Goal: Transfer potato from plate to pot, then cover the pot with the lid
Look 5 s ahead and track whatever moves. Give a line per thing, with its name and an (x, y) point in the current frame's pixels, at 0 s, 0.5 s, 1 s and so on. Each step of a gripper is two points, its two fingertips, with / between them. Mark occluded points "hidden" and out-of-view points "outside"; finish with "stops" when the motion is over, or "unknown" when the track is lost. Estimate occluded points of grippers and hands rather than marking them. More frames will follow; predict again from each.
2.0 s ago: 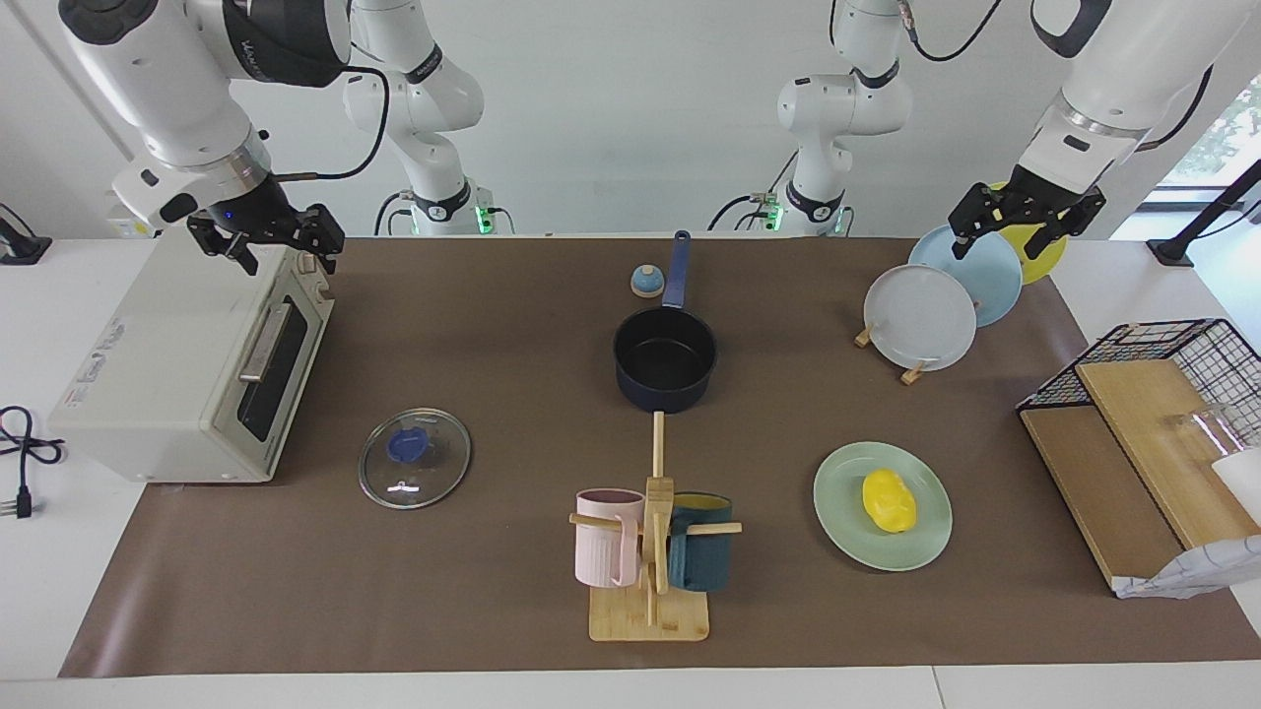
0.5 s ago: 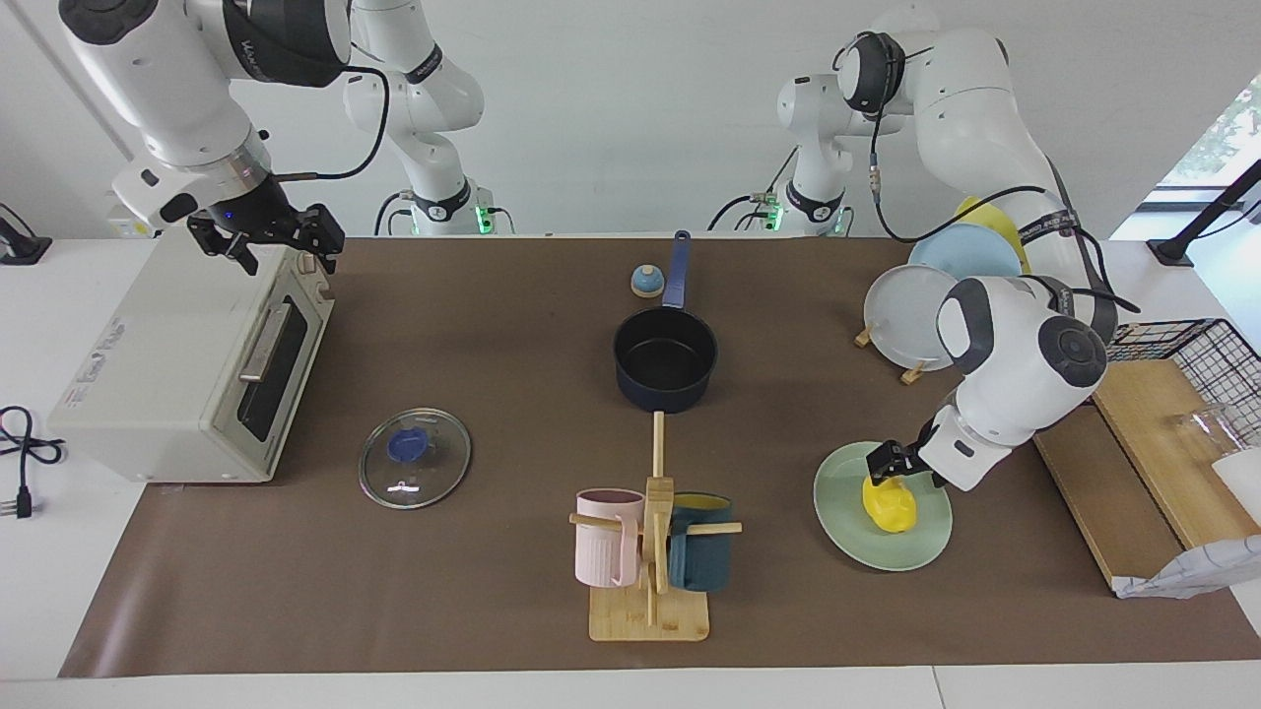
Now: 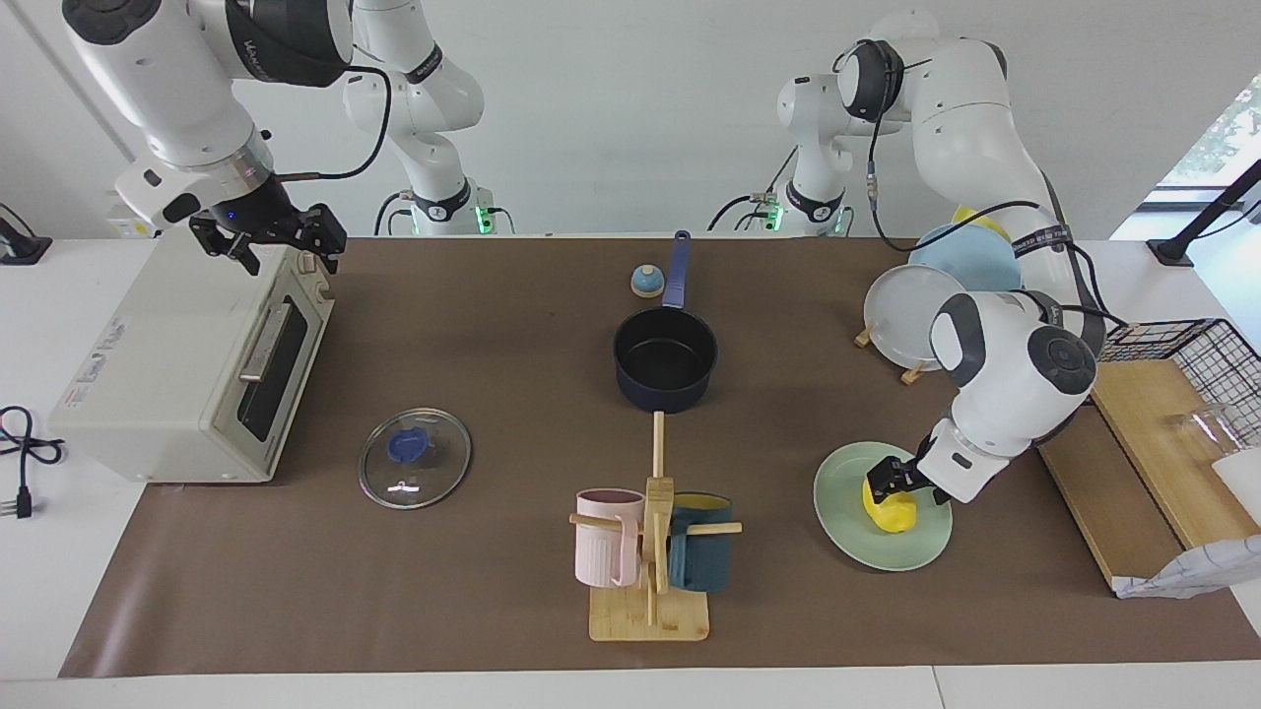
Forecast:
yellow potato: (889, 500) (891, 504) (896, 504) (886, 424) (761, 336) (682, 324) (666, 337) (662, 342) (663, 351) stops
glass lid with blue knob: (414, 457) (414, 457) (414, 457) (414, 457) (414, 457) (414, 457) (414, 457) (412, 458) (415, 417) (434, 364) (473, 353)
robot's left gripper: (879, 500)/(937, 500) (874, 507)/(929, 504) (881, 513)/(918, 510) (878, 453)/(916, 449) (737, 326)/(777, 323) (659, 333)/(695, 332) (644, 345)/(678, 345) (641, 349)/(675, 350) (643, 359)/(678, 360) (643, 363)/(677, 364) (644, 355)/(695, 356)
robot's right gripper: (258, 270)/(331, 269) (268, 298)/(341, 294) (319, 366)/(387, 358) (359, 419)/(421, 411) (376, 445)/(435, 435) (380, 450)/(438, 440) (381, 453)/(432, 442) (387, 454)/(427, 445) (390, 420)/(433, 409) (401, 351)/(446, 339) (445, 343)/(489, 331)

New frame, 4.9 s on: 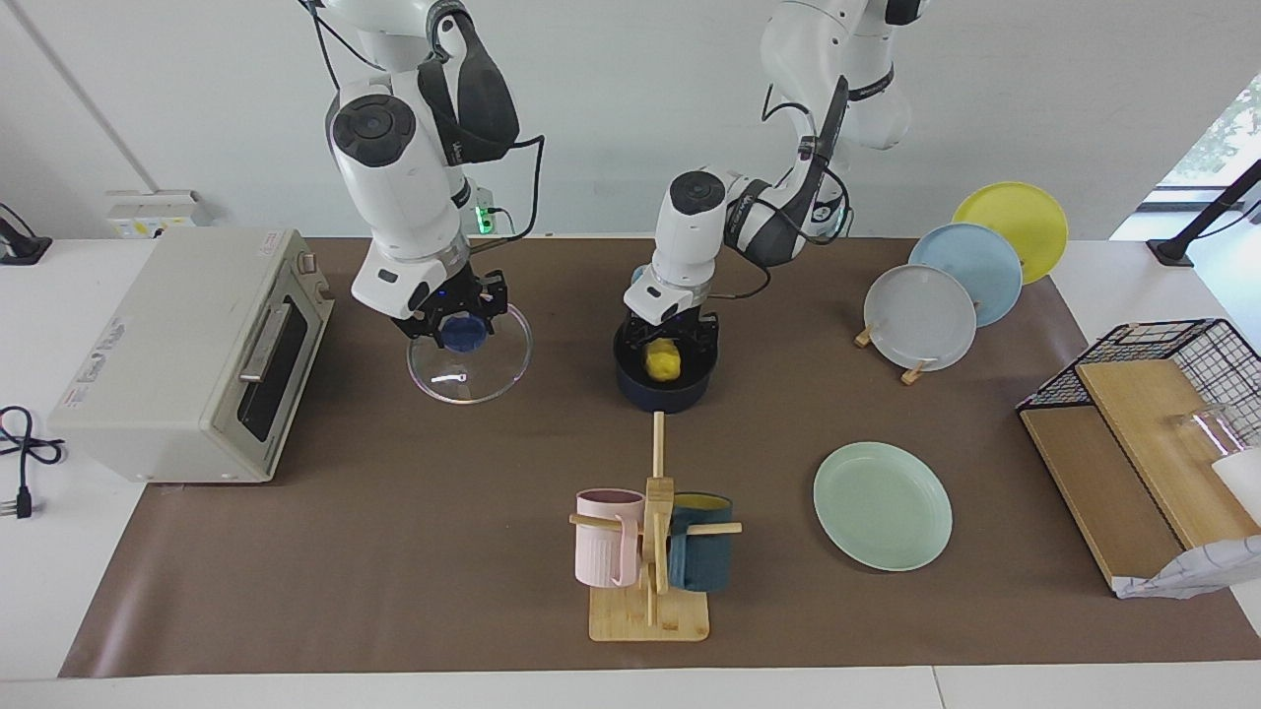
glass lid with blue knob: (469, 353) (488, 353) (603, 341) (658, 339) stops
robot's left gripper: (639, 358)/(690, 360) (740, 334)/(800, 334) (912, 297)/(978, 299) (941, 274)/(1007, 278) (956, 243)/(1025, 246) (955, 239)/(1023, 242) (959, 241)/(1028, 243) (961, 242)/(1029, 243) (963, 242)/(1031, 243) (964, 242)/(1032, 242) (968, 232)/(1037, 231)
robot's right gripper: (443, 343)/(487, 331) (461, 345)/(505, 333) (580, 329)/(622, 323) (662, 317)/(702, 315) (651, 324)/(690, 323) (649, 328)/(686, 327) (646, 329)/(684, 327) (648, 336)/(685, 333) (648, 337)/(685, 334) (639, 335)/(693, 331) (590, 322)/(649, 321)

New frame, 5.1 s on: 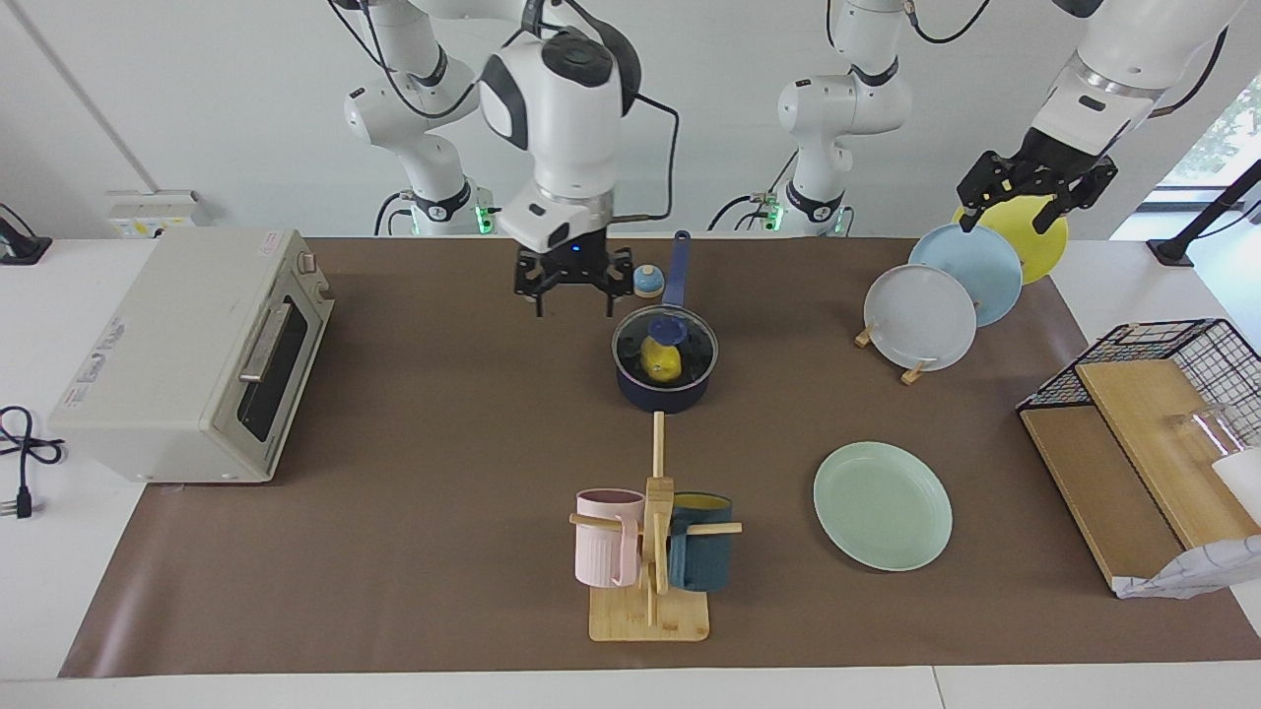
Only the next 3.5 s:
robot's left gripper: (970, 227)/(1039, 227) (977, 205)/(1048, 205) (963, 195)/(1034, 195) (942, 237)/(1007, 237) stops
robot's right gripper: (539, 313)/(603, 314) (336, 266)/(408, 263) (322, 261)/(394, 259) (294, 257)/(366, 256) (280, 256)/(351, 257) (277, 258)/(347, 259) (266, 265)/(337, 267) (263, 268)/(335, 270)

